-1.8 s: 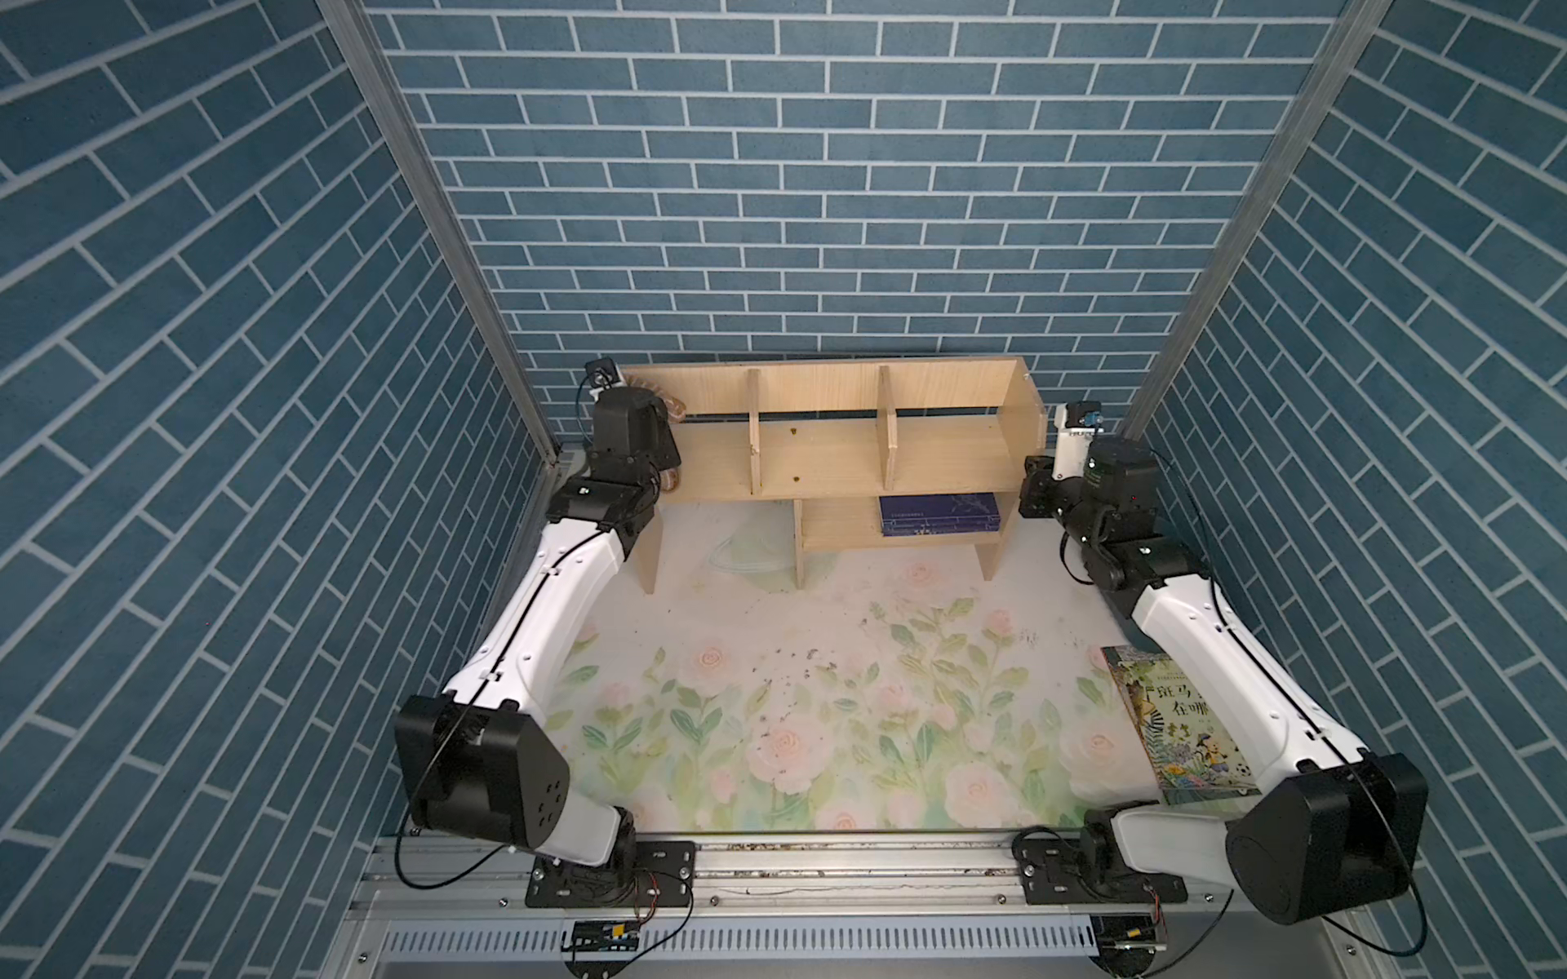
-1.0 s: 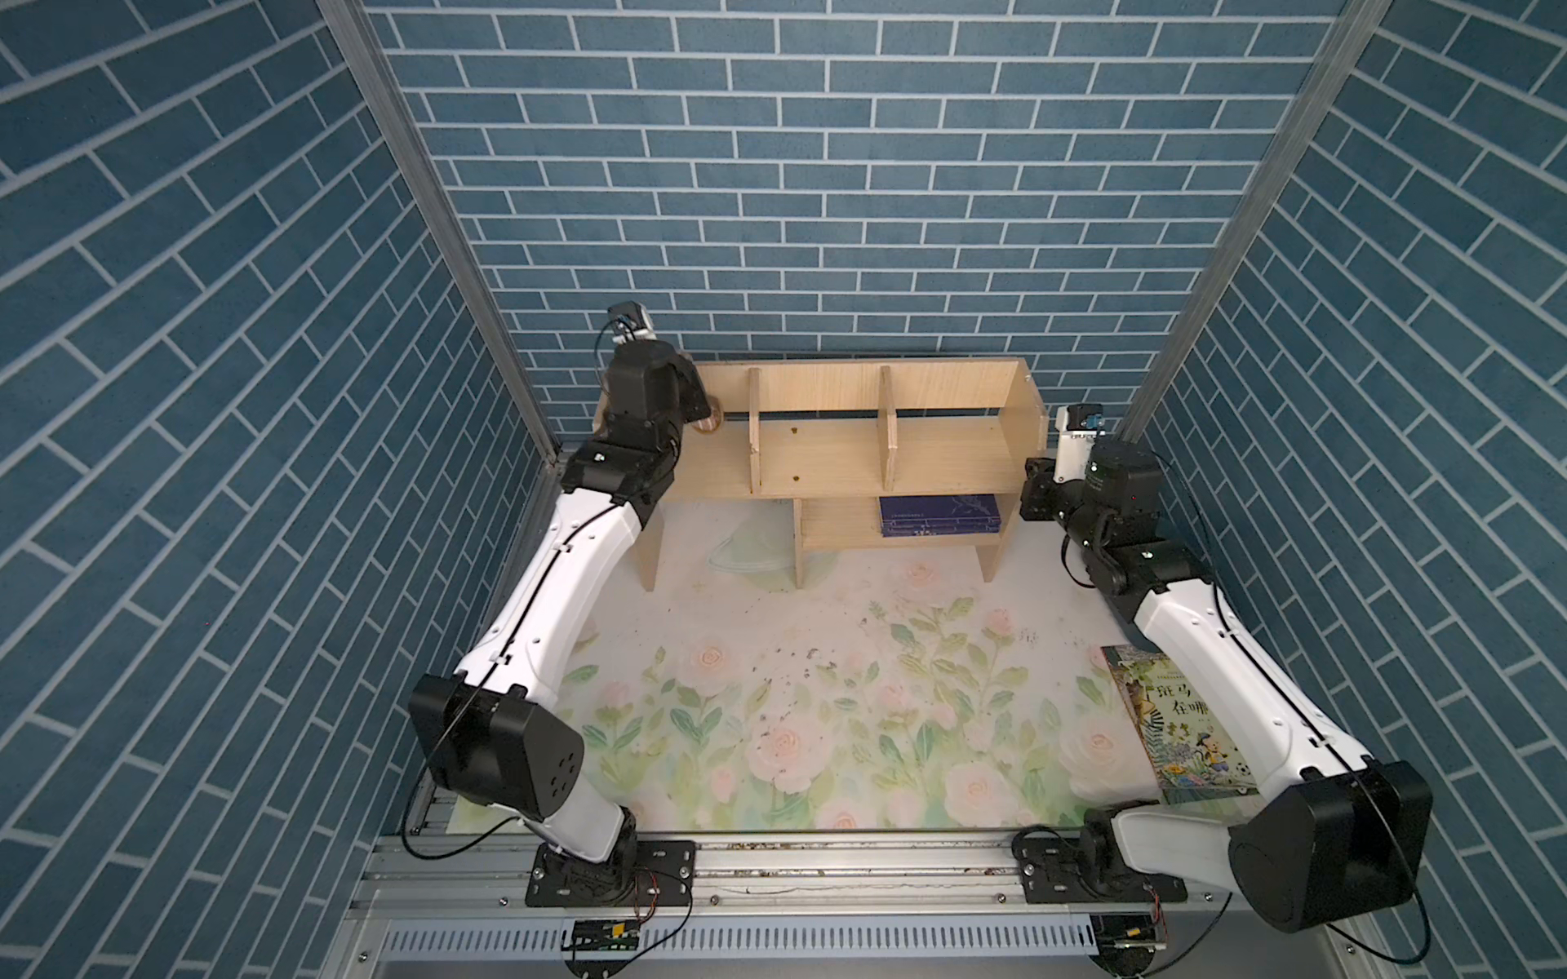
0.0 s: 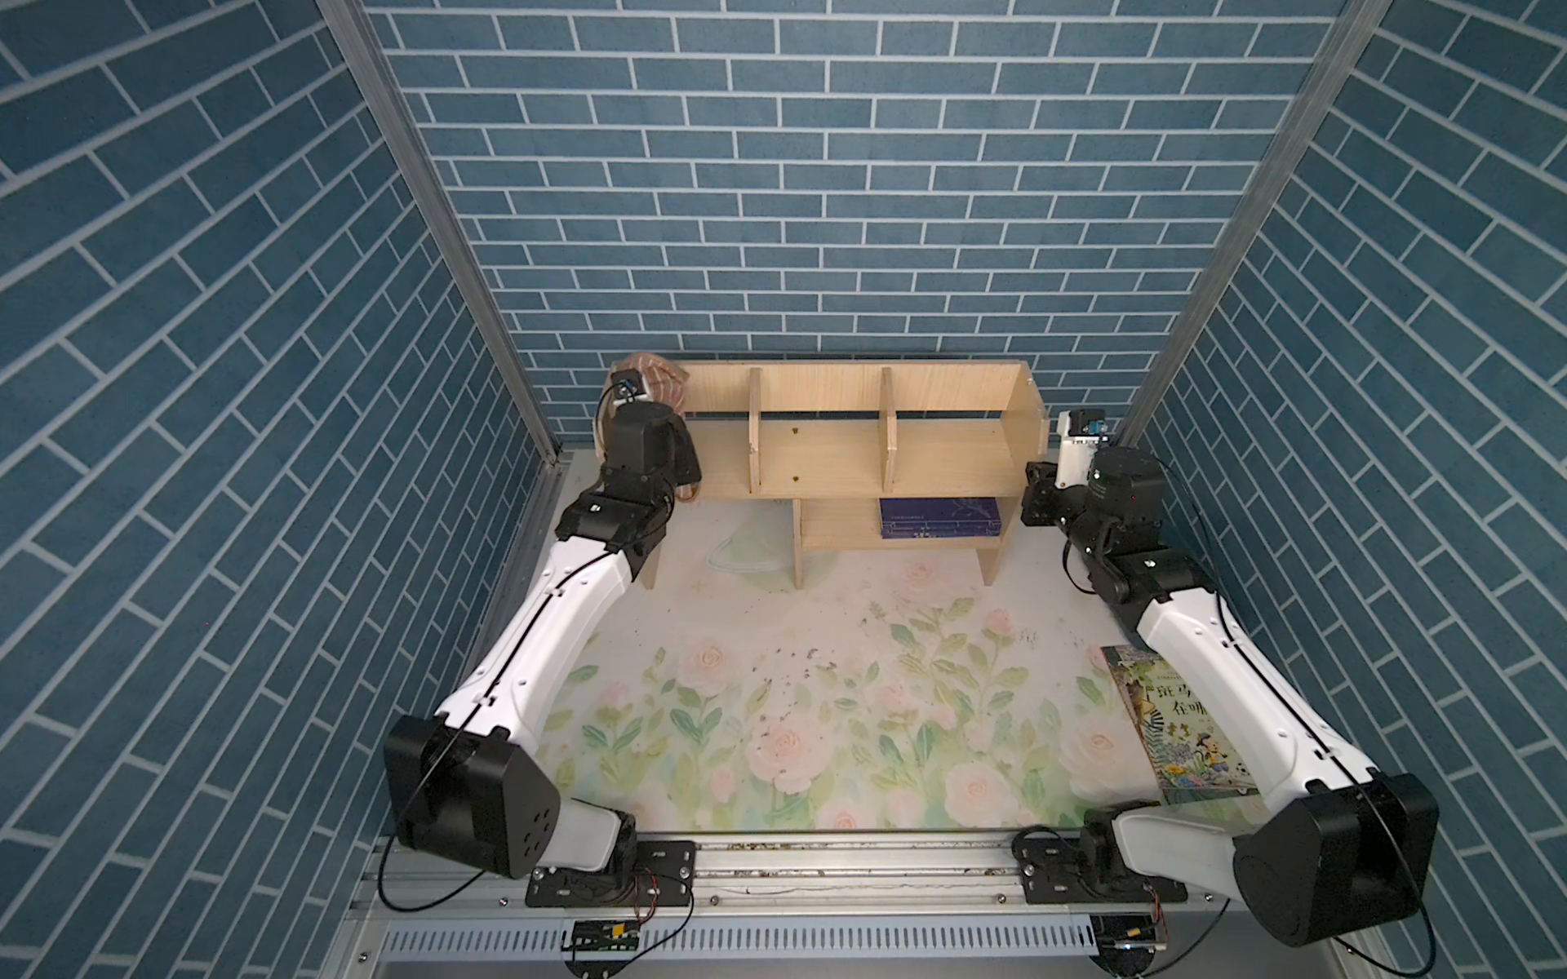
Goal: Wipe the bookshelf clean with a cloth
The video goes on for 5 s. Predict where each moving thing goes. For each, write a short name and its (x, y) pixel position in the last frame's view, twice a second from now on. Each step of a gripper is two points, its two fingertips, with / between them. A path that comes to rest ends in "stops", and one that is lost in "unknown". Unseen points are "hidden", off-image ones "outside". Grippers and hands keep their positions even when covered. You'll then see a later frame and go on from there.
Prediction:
striped brown cloth: (656, 421) (667, 437) (679, 454) (690, 459) (708, 423) (676, 357) (664, 376) (767, 383) (858, 382) (849, 387) (817, 393)
robot's left gripper: (659, 436)/(663, 435) (669, 395)/(673, 394) (710, 468)/(714, 468) (637, 442)/(640, 441) (708, 397)/(711, 397) (580, 356)/(584, 354) (626, 379)/(629, 378) (756, 347)/(759, 347) (850, 358)/(854, 359) (914, 391)/(917, 393) (791, 378)/(795, 379)

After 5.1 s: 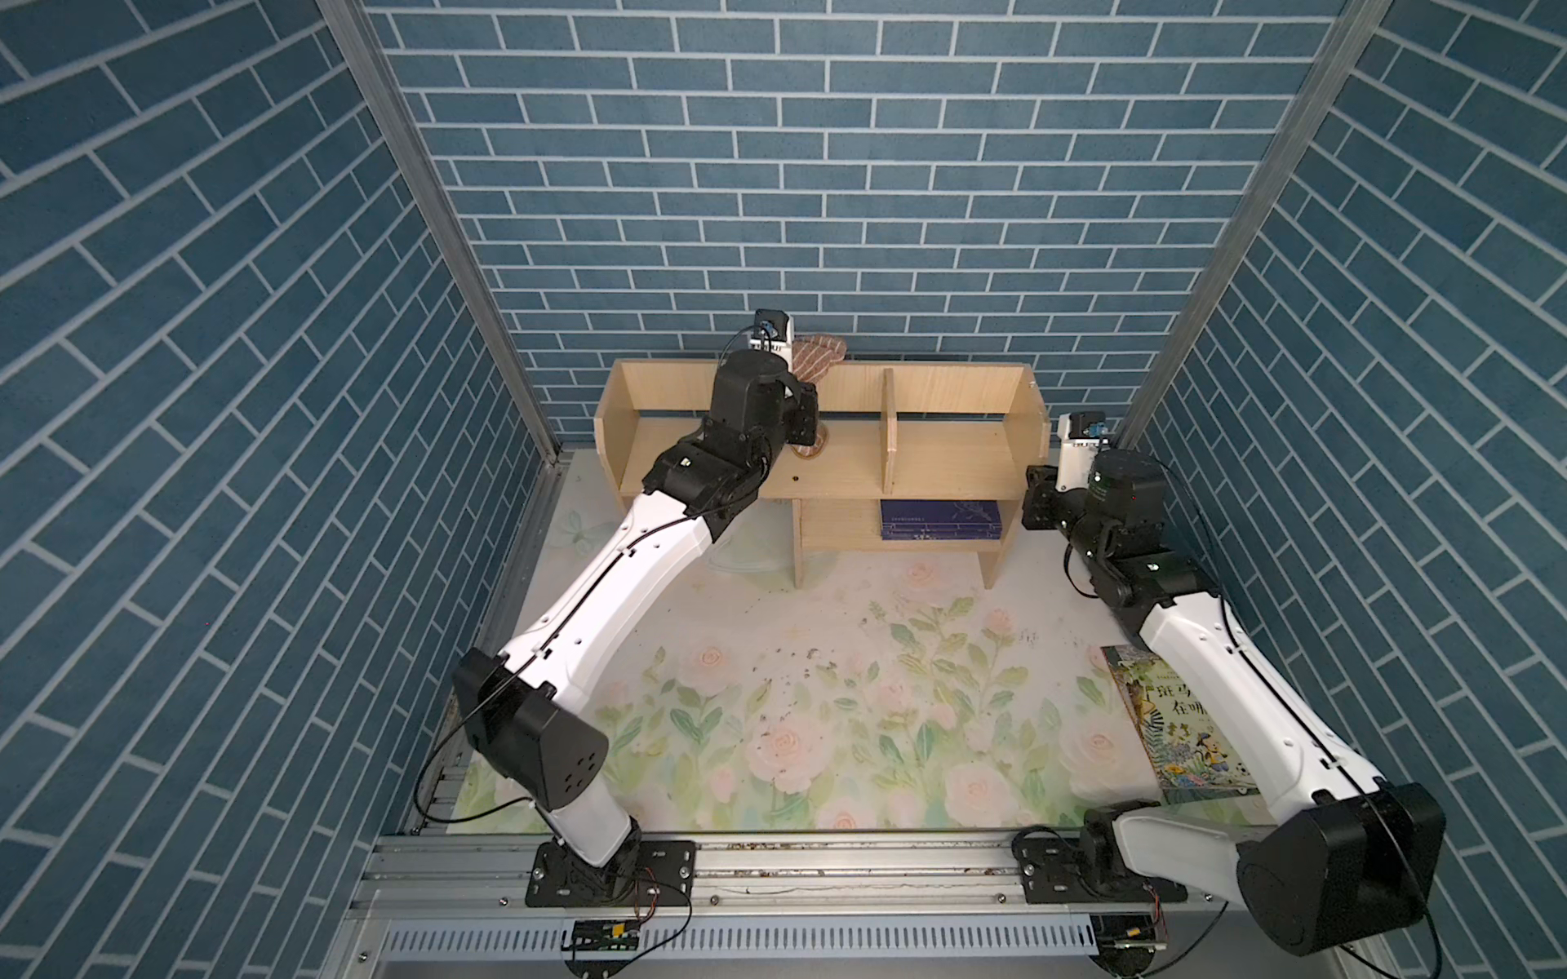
striped brown cloth: (810, 394) (863, 424) (875, 443) (902, 420) (956, 378) (922, 366) (997, 380) (966, 382) (932, 456) (938, 566) (908, 646)
robot's left gripper: (789, 380)/(793, 380) (860, 393)/(863, 396) (886, 425)/(888, 428) (758, 369)/(832, 389) (568, 455)/(639, 431) (599, 453)/(664, 434) (601, 453)/(663, 435) (603, 453)/(662, 437) (604, 454)/(662, 437) (597, 456)/(660, 437) (578, 558)/(644, 535)
robot's right gripper: (1026, 471)/(1038, 471) (956, 441)/(1027, 424) (858, 462)/(894, 431) (905, 407)/(909, 406) (976, 370)/(980, 370) (899, 357)/(903, 357) (1029, 384)/(1033, 385) (986, 380)/(990, 381) (933, 443)/(937, 443) (923, 600)/(927, 599) (891, 640)/(949, 631)

